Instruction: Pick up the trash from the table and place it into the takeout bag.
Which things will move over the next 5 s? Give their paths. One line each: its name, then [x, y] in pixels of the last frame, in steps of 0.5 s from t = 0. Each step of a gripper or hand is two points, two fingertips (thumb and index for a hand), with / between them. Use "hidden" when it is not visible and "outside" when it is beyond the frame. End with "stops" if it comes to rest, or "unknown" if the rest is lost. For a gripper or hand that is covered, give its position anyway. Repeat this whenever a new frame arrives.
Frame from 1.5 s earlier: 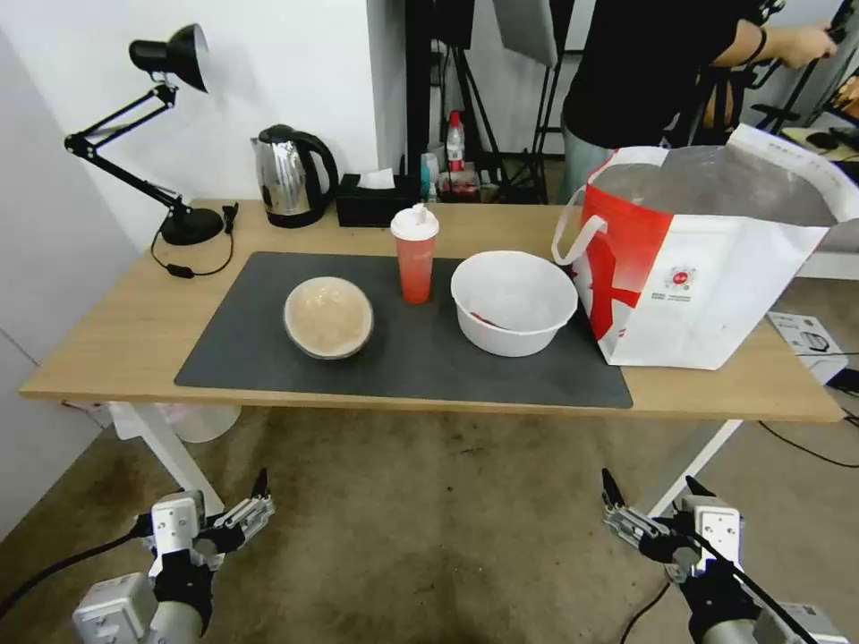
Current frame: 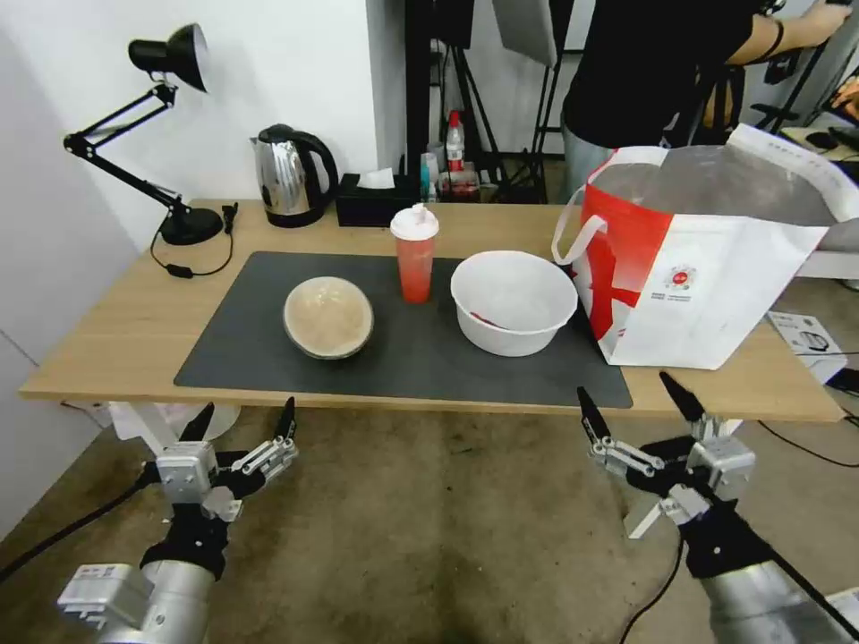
robot's left gripper: [216, 408]/[292, 402] [208, 405]/[288, 403] [211, 403]/[290, 399] [221, 399]/[298, 396] [239, 396]/[313, 396] [248, 398]/[321, 397] [250, 398]/[322, 397] [250, 400]/[322, 399] [248, 402]/[320, 400] [243, 405]/[317, 401] [236, 408]/[312, 403]
robot's right gripper: [659, 370]/[580, 387] [644, 282]/[567, 326] [559, 251]/[500, 301] [554, 293]/[504, 342] [594, 307]/[546, 353] [609, 291]/[564, 339] [617, 253]/[574, 299] [636, 250]/[592, 286] [609, 256]/[568, 290] [587, 249]/[547, 278] [576, 245]/[535, 273]

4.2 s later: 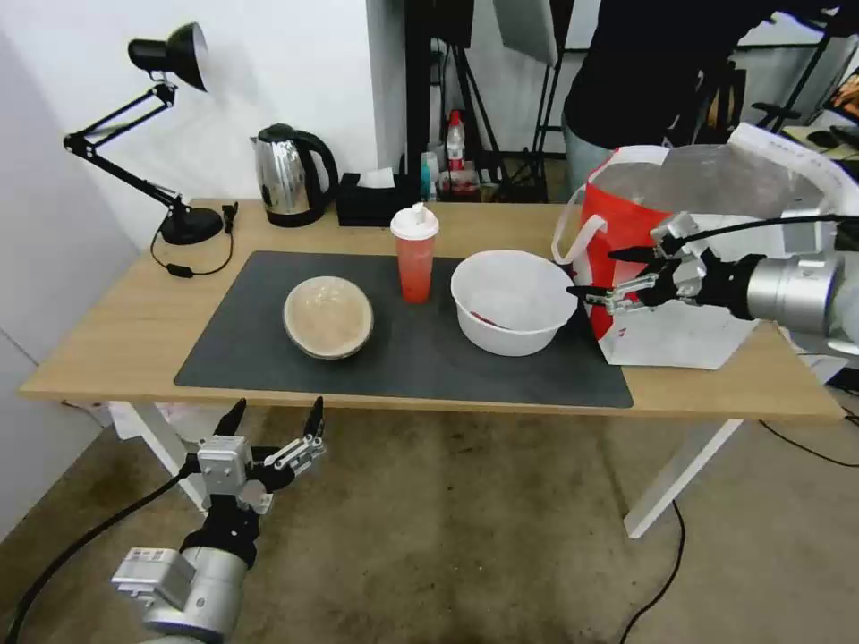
robot's right gripper: [608, 254]/[567, 287] [585, 243]/[545, 272] [570, 246]/[529, 275] [547, 247]/[507, 279] [511, 261]/[478, 300] [482, 283]/[452, 324] [486, 294]/[456, 337] [498, 295]/[469, 336] [500, 298]/[472, 338] [494, 302]/[467, 342] [500, 311]/[473, 349]

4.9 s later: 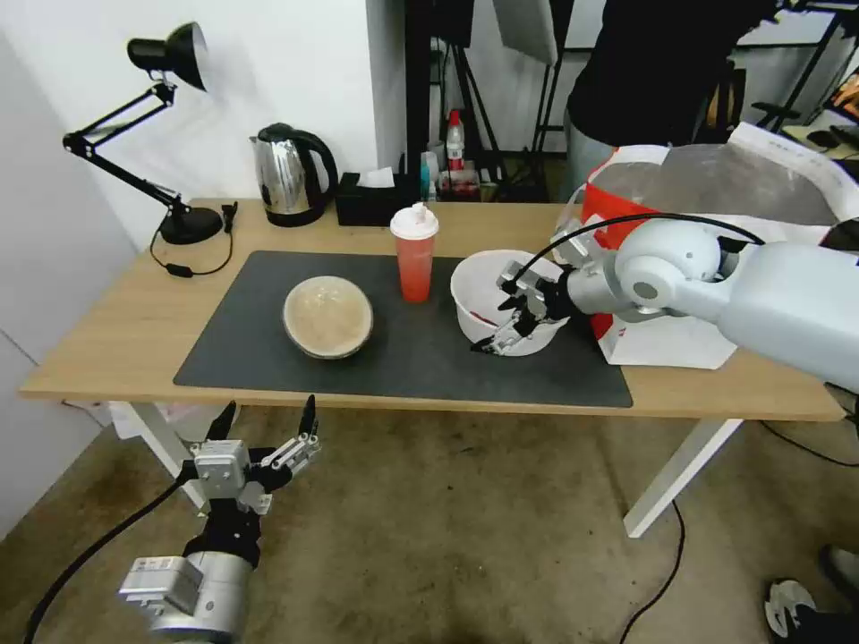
white plastic bowl: [513, 302] [513, 302] [510, 303] [503, 305] [502, 305] [511, 254] [515, 211] [511, 173] [504, 123] [500, 76] [507, 47]
robot's left gripper: [237, 405]/[312, 399] [236, 405]/[311, 398] [232, 402]/[307, 394] [222, 399]/[299, 389] [220, 399]/[297, 389] [220, 398]/[297, 389] [220, 399]/[297, 390] [219, 399]/[296, 390] [219, 396]/[296, 387] [221, 393]/[298, 383] [223, 391]/[300, 381]
robot's right gripper: [499, 310]/[472, 349] [497, 317]/[477, 344] [486, 329]/[480, 336] [475, 336]/[474, 336] [476, 336]/[476, 336] [479, 285]/[479, 285] [476, 207]/[476, 207] [476, 166]/[476, 166] [466, 112]/[466, 112] [464, 51]/[464, 52] [474, 22]/[474, 22]

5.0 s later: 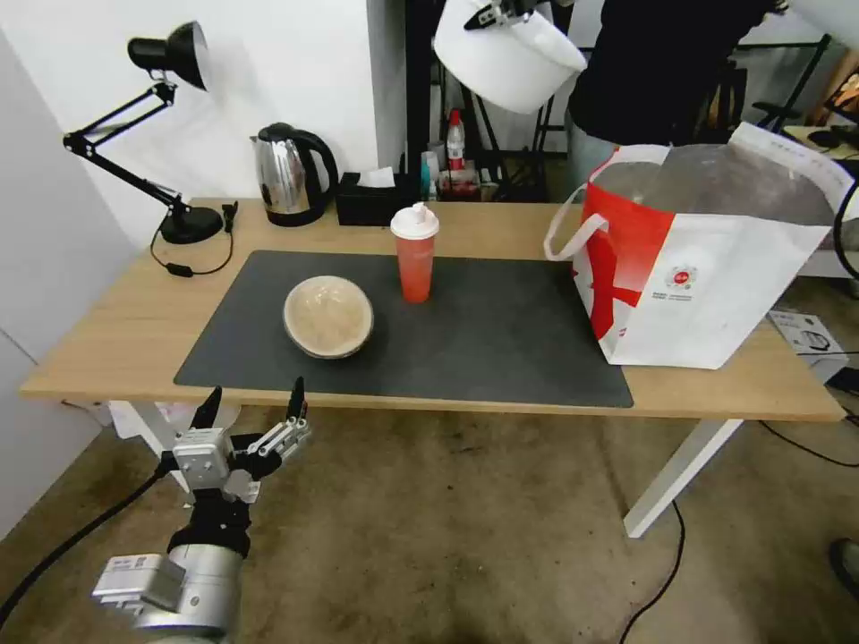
white plastic bowl: [507, 47] [561, 74] [604, 105] [650, 133] [678, 160] [691, 189] hidden hidden hidden hidden hidden
robot's right gripper: [474, 22]/[474, 22] [527, 58]/[527, 59] [557, 85]/[557, 86] [621, 121]/[621, 121] [646, 153]/[646, 153] [657, 183]/[657, 183] [651, 198]/[650, 199] [653, 174]/[631, 184] [672, 155]/[625, 175] [713, 80]/[649, 102] [739, 63]/[652, 88]

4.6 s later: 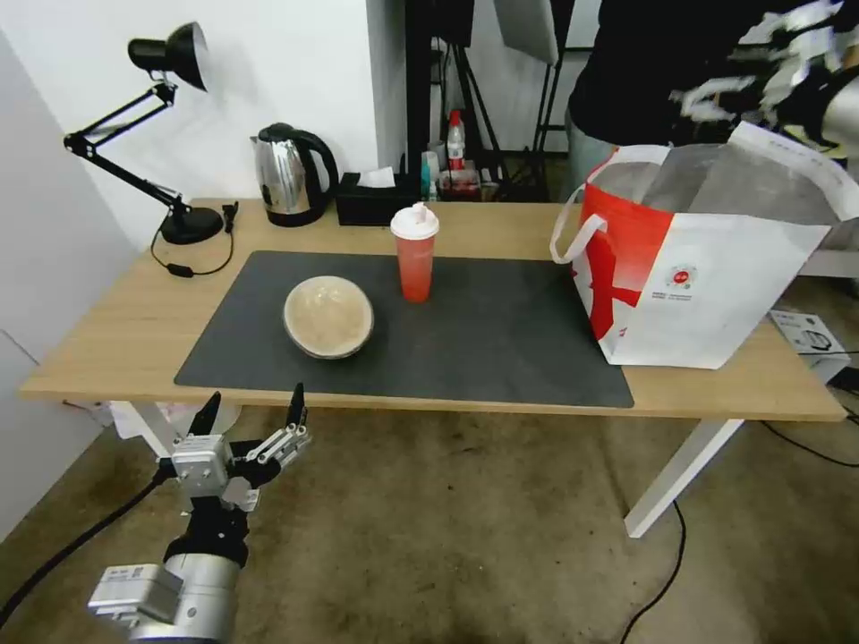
human hand on the right: outside outside outside outside outside outside [851, 3]/[856, 13] [847, 12]/[854, 23] [843, 17]/[850, 29] stops
robot's right gripper: [739, 48]/[666, 70] [726, 72]/[637, 94] [668, 114]/[577, 138] [683, 122]/[588, 143] [683, 195]/[593, 210] [686, 256]/[596, 267] [677, 322]/[591, 325] [666, 369]/[585, 365] [659, 404]/[580, 396] [652, 429]/[575, 421] [649, 429]/[571, 423]

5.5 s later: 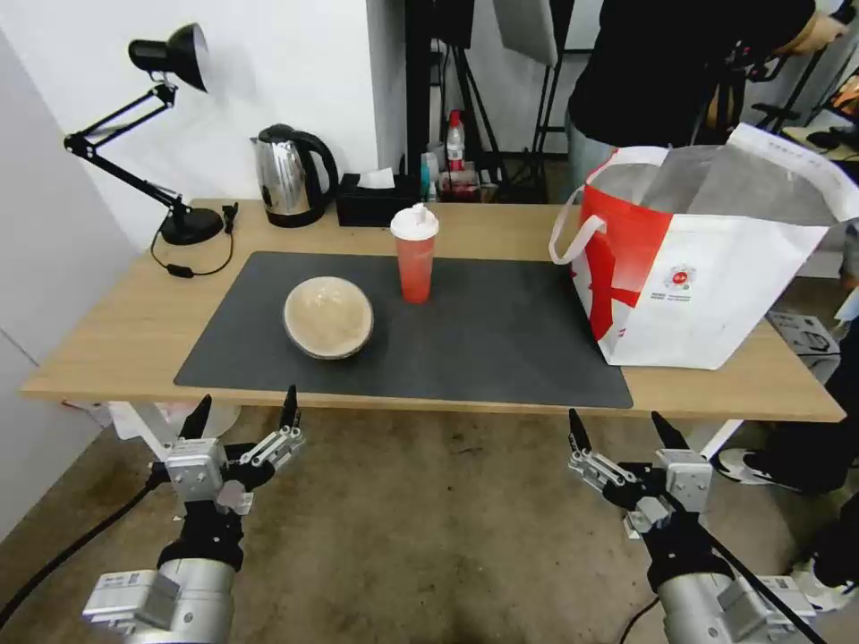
robot's left gripper: [213, 400]/[293, 389] [213, 400]/[292, 390] [213, 400]/[292, 390] [212, 400]/[292, 390] [214, 402]/[294, 392] [218, 404]/[296, 395] [217, 407]/[295, 397] [221, 408]/[298, 399] stops
robot's right gripper: [651, 413]/[572, 410] [650, 416]/[571, 412] [629, 354]/[550, 366] [536, 292]/[473, 324] [495, 261]/[440, 285] [469, 243]/[416, 265] [480, 242]/[427, 260] [492, 256]/[441, 271] [472, 262]/[423, 277] [462, 255]/[414, 270] [447, 250]/[399, 265]

